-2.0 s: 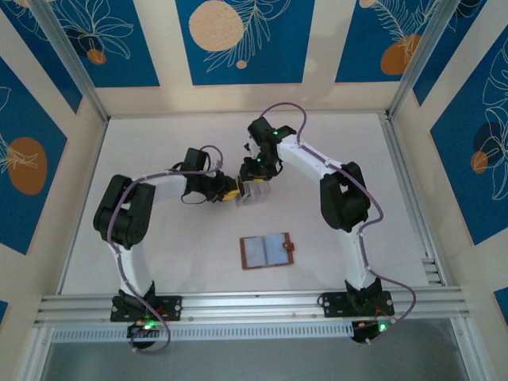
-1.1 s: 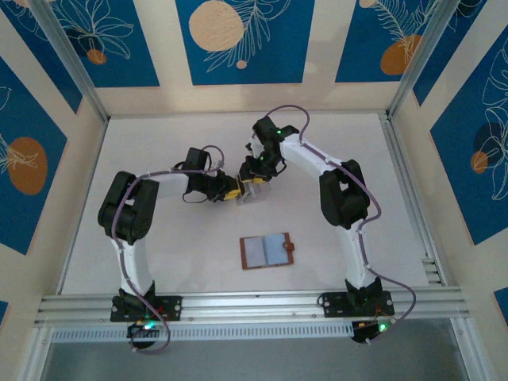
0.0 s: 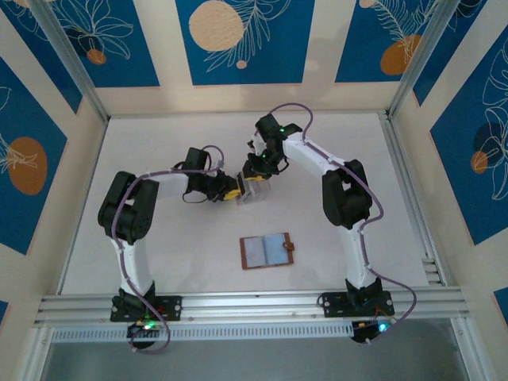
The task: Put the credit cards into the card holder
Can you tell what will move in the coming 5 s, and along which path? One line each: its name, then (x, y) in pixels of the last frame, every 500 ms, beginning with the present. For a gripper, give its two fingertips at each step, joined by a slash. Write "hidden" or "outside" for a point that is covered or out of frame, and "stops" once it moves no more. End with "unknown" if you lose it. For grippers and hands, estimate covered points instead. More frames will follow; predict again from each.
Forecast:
pale pink credit card: (248, 186) (248, 186) (248, 186) (248, 186) (249, 186) (250, 186) (251, 185) (252, 183) (254, 181) (256, 180) (260, 178)
robot's left gripper: (238, 193)/(240, 190) (238, 193)/(240, 190) (235, 181)/(238, 178) (239, 172)/(241, 170) (245, 174)/(247, 172) (248, 177)/(249, 175) stops
robot's right gripper: (245, 179)/(251, 179) (249, 176)/(253, 177) (248, 174)/(254, 175) (248, 177)/(254, 178) (247, 179)/(251, 180) (251, 179)/(252, 179) (254, 178)/(257, 179) (256, 178)/(256, 178) (260, 174)/(261, 174) (263, 173)/(263, 173) (269, 169)/(269, 169)

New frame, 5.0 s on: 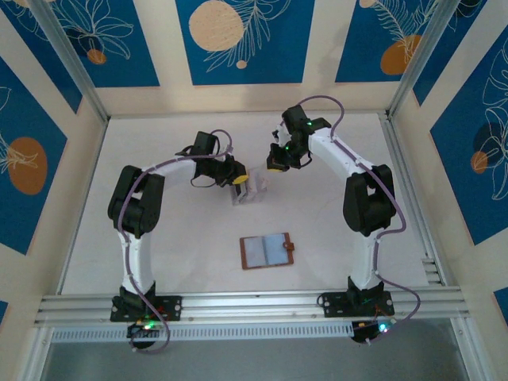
pale pink credit card: (260, 178) (257, 181) (255, 182) (254, 183) (254, 183) (252, 184) (261, 177) (272, 190) (277, 243) (274, 250) (271, 258)
robot's left gripper: (248, 178)/(249, 177) (248, 178)/(249, 177) (248, 178)/(249, 177) (248, 178)/(249, 177) (248, 178)/(249, 177) (248, 178)/(249, 177) (241, 168)/(242, 166) (237, 201)/(240, 199) (254, 245)/(258, 245) (251, 247)/(254, 246) (249, 246)/(253, 246)
robot's right gripper: (269, 169)/(269, 169) (264, 173)/(265, 173) (260, 176)/(261, 176) (260, 176)/(260, 176) (257, 178)/(259, 179) (258, 179)/(258, 180) (262, 169)/(263, 169) (280, 183)/(280, 183) (279, 238)/(279, 238) (276, 246)/(276, 246) (273, 253)/(274, 253)

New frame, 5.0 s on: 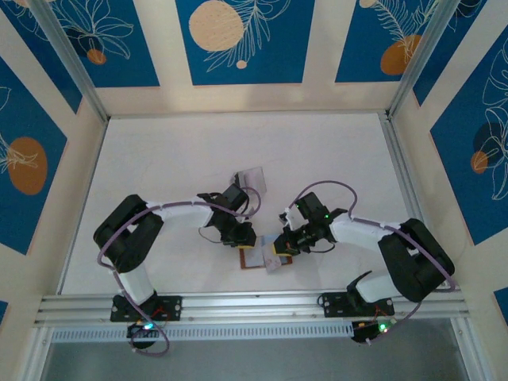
pale pink credit card: (271, 258) (270, 258) (267, 254) (264, 251) (260, 252) (257, 251) (255, 251) (253, 250) (253, 250) stops
robot's left gripper: (249, 246)/(253, 246) (249, 247)/(252, 246) (248, 247)/(251, 247) (248, 247)/(251, 247) (248, 247)/(251, 247) (243, 241)/(246, 241) (235, 251)/(236, 250) (239, 253)/(240, 252) (240, 253)/(241, 252) stops
robot's right gripper: (273, 252)/(274, 252) (271, 252)/(272, 253) (268, 249)/(268, 249) (266, 245)/(267, 245) (262, 247)/(262, 247) (260, 246)/(260, 246) (258, 246)/(259, 247) (255, 247)/(256, 247) (251, 246)/(258, 246) (255, 245)/(267, 245) (271, 240)/(279, 239)

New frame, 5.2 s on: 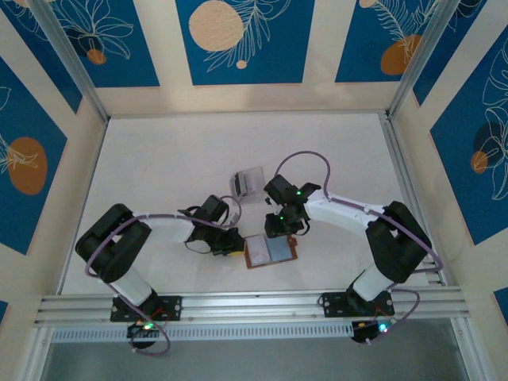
robot's left gripper: (243, 253)/(245, 252) (243, 252)/(245, 252) (243, 253)/(245, 252) (243, 253)/(245, 252) (244, 253)/(246, 252) (244, 252)/(246, 251) (244, 251)/(246, 250) (244, 251)/(246, 250) (238, 246)/(241, 245) (219, 217)/(222, 216) (225, 176)/(227, 174)
robot's right gripper: (271, 234)/(279, 232) (273, 235)/(282, 232) (276, 237)/(281, 236) (278, 236)/(279, 236) (260, 237)/(261, 236) (244, 241)/(251, 240) (266, 232)/(273, 232) (253, 249)/(257, 249) (254, 244)/(263, 243) (259, 211)/(272, 211) (249, 173)/(258, 174)

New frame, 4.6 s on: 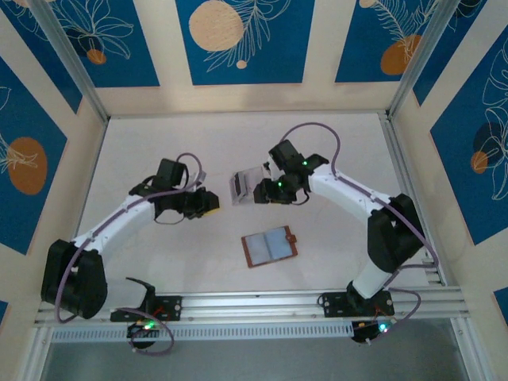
robot's left gripper: (218, 209)/(221, 207) (227, 175)/(229, 173) (232, 182)/(235, 180) stops
robot's right gripper: (258, 201)/(270, 201) (249, 174)/(259, 175) (247, 177)/(255, 178) (248, 179)/(256, 179) (246, 177)/(253, 177) (248, 177)/(256, 177) (246, 179)/(254, 178) (241, 180)/(249, 180) (238, 180)/(245, 180) stops

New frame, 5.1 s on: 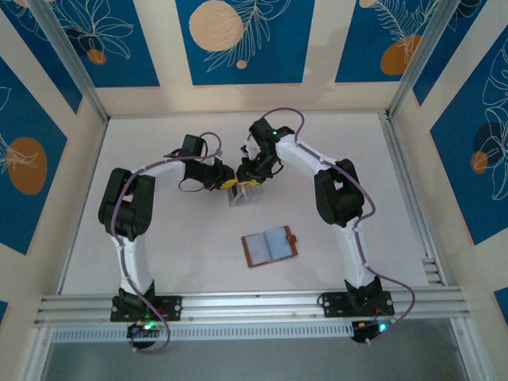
brown leather card holder: (269, 246) (269, 246) (269, 246) (269, 246) (269, 246) (269, 246) (269, 246) (269, 246) (267, 246) (263, 246) (259, 245)
pale pink credit card: (257, 249) (257, 249) (257, 249) (257, 249) (257, 249) (257, 249) (257, 249) (257, 249) (255, 249) (251, 249) (247, 249)
pale pink credit card: (240, 187) (240, 187) (240, 187) (243, 185) (247, 181) (255, 178) (268, 205) (272, 229) (271, 242) (267, 247) (263, 252)
robot's left gripper: (236, 183)/(238, 180) (236, 183)/(238, 181) (236, 183)/(238, 181) (236, 183)/(238, 181) (236, 183)/(238, 181) (230, 174)/(233, 171) (252, 232)/(257, 232) (255, 250)/(260, 250) (250, 247)/(255, 247) (244, 247)/(249, 247) (242, 247)/(247, 247)
robot's right gripper: (239, 184)/(245, 184) (238, 183)/(244, 184) (237, 181)/(243, 182) (242, 180)/(244, 180) (250, 176)/(251, 176) (258, 169)/(259, 169) (273, 212)/(273, 212) (278, 229)/(278, 229) (276, 237)/(276, 238) (272, 241)/(272, 241) (266, 246)/(267, 247)

